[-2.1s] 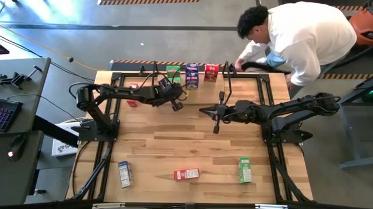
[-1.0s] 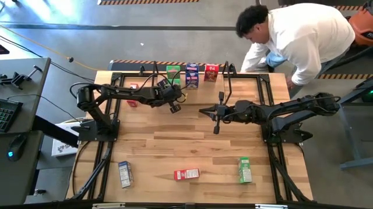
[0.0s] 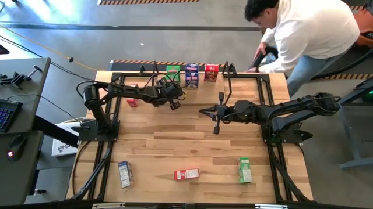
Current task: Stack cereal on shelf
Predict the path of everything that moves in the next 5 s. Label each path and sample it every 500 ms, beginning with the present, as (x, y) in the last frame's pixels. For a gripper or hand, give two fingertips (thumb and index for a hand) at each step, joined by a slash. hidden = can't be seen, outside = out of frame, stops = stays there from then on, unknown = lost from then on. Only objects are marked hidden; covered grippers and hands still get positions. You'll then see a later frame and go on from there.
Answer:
black vacuum hose: (309, 69) (310, 71) (310, 72) (309, 72) (306, 70) (305, 69) (301, 65) (302, 62) (309, 64) (303, 67) (297, 67)
hand on the left: (263, 54)/(255, 57) (261, 60)/(255, 65) (257, 65)/(251, 69) (252, 69)/(247, 71) (250, 60)/(245, 64) outside outside (248, 49)/(243, 55) (262, 51)/(255, 55) (269, 38)/(262, 41) (261, 39)/(255, 39)
hand on the right: (251, 70)/(245, 72) outside outside outside outside (287, 80)/(289, 88) (286, 78)/(288, 87) (274, 74)/(273, 80) (254, 70)/(249, 72) (252, 64)/(247, 66) outside
robot's left gripper: (173, 90)/(173, 90) (168, 90)/(168, 90) (170, 88)/(170, 88) (179, 95)/(179, 95) (172, 117)/(172, 117) (168, 119)/(168, 119) (167, 121)/(167, 122) (167, 128)/(167, 128) (172, 141)/(172, 142) (182, 158)/(181, 165) (178, 166)/(176, 175)
robot's right gripper: (199, 111)/(199, 111) (199, 111)/(199, 111) (199, 111)/(199, 111) (200, 112)/(200, 112) (193, 128)/(193, 128) (186, 172)/(184, 163) (188, 177)/(187, 165) (199, 178)/(198, 166) (204, 188)/(204, 179) (196, 183)/(196, 179) (193, 182)/(193, 179)

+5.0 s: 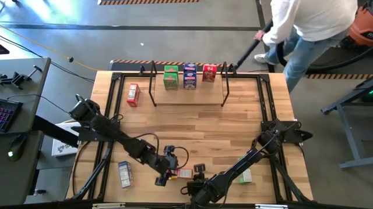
red cereal box: (180, 173) (180, 174) (180, 173) (179, 171) (178, 170) (178, 170) (175, 167) (175, 165) (178, 163) (180, 160) (182, 154)
black vacuum hose: (297, 67) (295, 69) (294, 65) (288, 57) (283, 56) (282, 61) (287, 50) (305, 49) (301, 48) (302, 49) (308, 51)
hand on the left: (261, 39)/(255, 39) (247, 56)/(241, 57) (252, 50)/(247, 51) (252, 30)/(246, 28) (248, 13)/(243, 11) (239, 7)/(234, 9) (224, 2)/(221, 5) outside outside outside outside
robot's left gripper: (178, 166)/(176, 175) (179, 165)/(176, 176) (177, 167)/(175, 177) (173, 164)/(170, 173) (169, 168)/(168, 172) (167, 168)/(166, 170) (169, 163)/(169, 165) (176, 153)/(176, 155) (177, 151)/(177, 152) (180, 149)/(180, 151) (181, 143)/(181, 145)
robot's right gripper: (193, 182)/(193, 179) (192, 182)/(192, 179) (192, 183)/(192, 179) (192, 177)/(191, 174) (190, 172)/(190, 170) (193, 175)/(193, 173) (188, 180)/(188, 180) (184, 172)/(184, 172) (189, 169)/(189, 168) (188, 159)/(188, 159) (190, 150)/(190, 150)

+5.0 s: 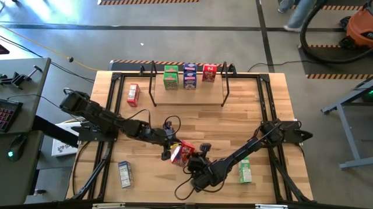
black vacuum hose: (308, 51) (313, 50) (312, 51) (311, 51) (310, 50) (309, 48) (307, 46) (307, 46) (323, 34) (338, 22) (351, 13)
robot's left gripper: (181, 143)/(181, 145) (178, 147)/(178, 149) (176, 152)/(176, 154) (175, 156)/(175, 158) (175, 156)/(175, 158) (172, 157)/(172, 159) (163, 157)/(163, 159) (159, 152)/(159, 154) (159, 151)/(159, 153) (163, 148)/(163, 150) (165, 136)/(164, 138)
robot's right gripper: (190, 150)/(190, 150) (191, 147)/(191, 147) (192, 151)/(192, 151) (192, 155)/(192, 154) (191, 156)/(192, 153) (192, 152)/(193, 147) (187, 159)/(189, 150) (182, 161)/(183, 149) (182, 158)/(184, 146) (182, 156)/(183, 149) (187, 135)/(187, 127)

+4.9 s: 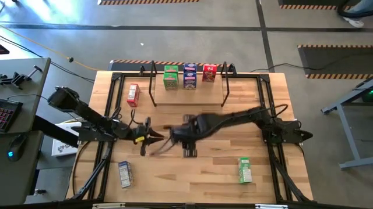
green cereal box: (245, 170) (245, 170) (245, 170) (245, 170) (245, 170) (245, 170) (245, 170) (245, 170) (245, 170) (238, 168) (217, 153)
robot's left gripper: (164, 138)/(164, 139) (167, 125)/(166, 127) (167, 116)/(167, 118) (167, 117)/(167, 118) (167, 116)/(167, 118) (167, 116)/(167, 118) (167, 117)/(167, 118) (168, 117)/(167, 118) (168, 118)/(168, 120) (173, 116)/(173, 117) (173, 117)/(173, 118)
robot's right gripper: (184, 143)/(184, 135) (202, 93)/(202, 86) (207, 76)/(208, 70) (206, 84)/(206, 78) (207, 83)/(208, 75) (207, 82)/(208, 74) (203, 107)/(203, 107) (221, 146)/(222, 145) (243, 176)/(252, 172) (239, 180)/(249, 178) (218, 159)/(225, 152)

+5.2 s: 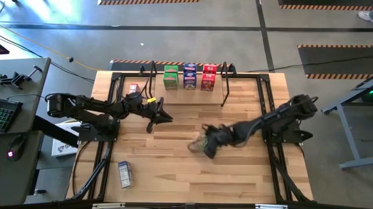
green cereal box: (206, 144) (206, 143) (205, 143) (204, 142) (202, 141) (201, 138) (200, 133) (196, 131) (194, 130) stops
black floor mat with striped edge: (326, 3) (326, 3) (323, 3) (322, 4) (322, 5) (322, 5) (319, 12) (311, 16) hidden hidden hidden
robot's left gripper: (173, 119)/(173, 121) (174, 122)/(174, 124) (187, 125)/(187, 125) (192, 130)/(192, 130) (192, 132)/(192, 132) (191, 133)/(191, 133) (190, 136)/(190, 136) (191, 128)/(191, 128) (188, 130)/(188, 130) (185, 132)/(185, 132) (188, 140)/(188, 140)
robot's right gripper: (204, 147)/(209, 139) (217, 153)/(221, 144) (219, 156)/(220, 154) (214, 148)/(214, 148) (211, 143)/(211, 143) (209, 137)/(209, 137) (202, 128)/(202, 128) (193, 130)/(193, 130) (194, 127)/(194, 127) (204, 125)/(204, 125) (195, 123)/(195, 123)

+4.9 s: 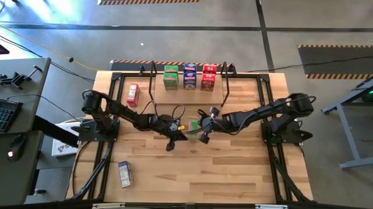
green cereal box: (193, 129) (191, 128) (189, 129) (189, 129) (189, 129) (188, 129) (188, 128) (188, 128) (188, 128) (184, 120) (177, 105)
robot's left gripper: (187, 139)/(187, 139) (191, 140)/(191, 140) (185, 137)/(185, 137) (181, 126)/(181, 126) (180, 120)/(180, 122) (179, 121)/(178, 127) (185, 122)/(183, 130) (190, 121)/(186, 130) (189, 122)/(185, 130) (185, 119)/(182, 125) (174, 98)/(173, 104)
robot's right gripper: (198, 124)/(198, 124) (188, 120)/(188, 120) (203, 127)/(203, 127) (200, 130)/(200, 130) (194, 124)/(194, 124) (199, 134)/(199, 134) (194, 124)/(194, 124) stops

